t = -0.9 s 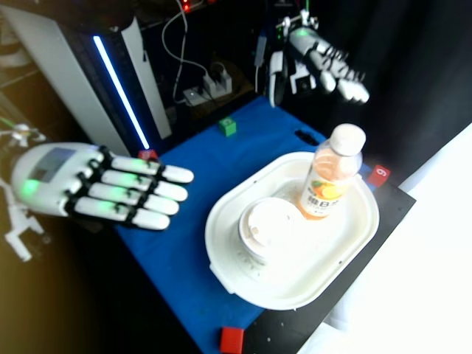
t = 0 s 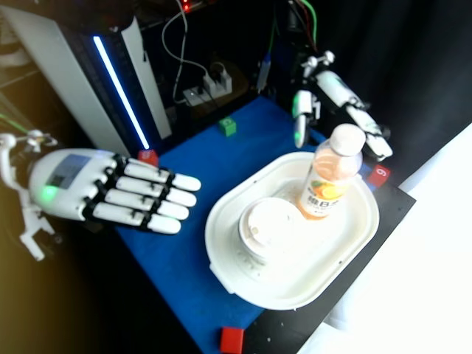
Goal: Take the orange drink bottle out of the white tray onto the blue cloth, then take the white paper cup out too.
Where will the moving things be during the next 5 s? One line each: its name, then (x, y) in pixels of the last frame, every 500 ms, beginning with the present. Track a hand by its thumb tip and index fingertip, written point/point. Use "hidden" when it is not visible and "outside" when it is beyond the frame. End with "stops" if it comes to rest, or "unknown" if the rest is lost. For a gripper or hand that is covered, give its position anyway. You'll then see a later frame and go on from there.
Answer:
orange drink bottle: (330, 175) (330, 175) (329, 184) (319, 173) (307, 127) (267, 82) (247, 97) (245, 109) (241, 111) stops
left robot hand: (143, 185)/(199, 184) (145, 184)/(201, 183) (146, 184)/(201, 184) (148, 184)/(203, 184) (149, 183)/(205, 182) (153, 183)/(208, 182) (153, 185)/(208, 185) (153, 186)/(208, 186) (154, 189)/(210, 189) (210, 186)/(272, 178) (264, 200)/(321, 197)
right robot hand: (299, 145)/(389, 154) (296, 159)/(402, 178) (293, 182)/(384, 190) (287, 174)/(365, 186) (272, 137)/(357, 152) (248, 88)/(291, 95) (232, 103)/(261, 115) (224, 104)/(273, 124) (246, 87)/(323, 109) (268, 90)/(345, 98) (274, 90)/(350, 96)

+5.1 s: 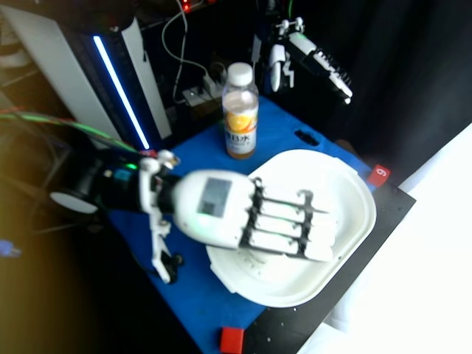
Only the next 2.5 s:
white paper cup: (269, 229) hidden hidden hidden (197, 165) (194, 181)
left robot hand: (274, 204)/(329, 202) (272, 206)/(326, 224) (261, 202)/(310, 219) (220, 158)/(261, 154) (192, 135)/(228, 119) (195, 157)/(229, 148)

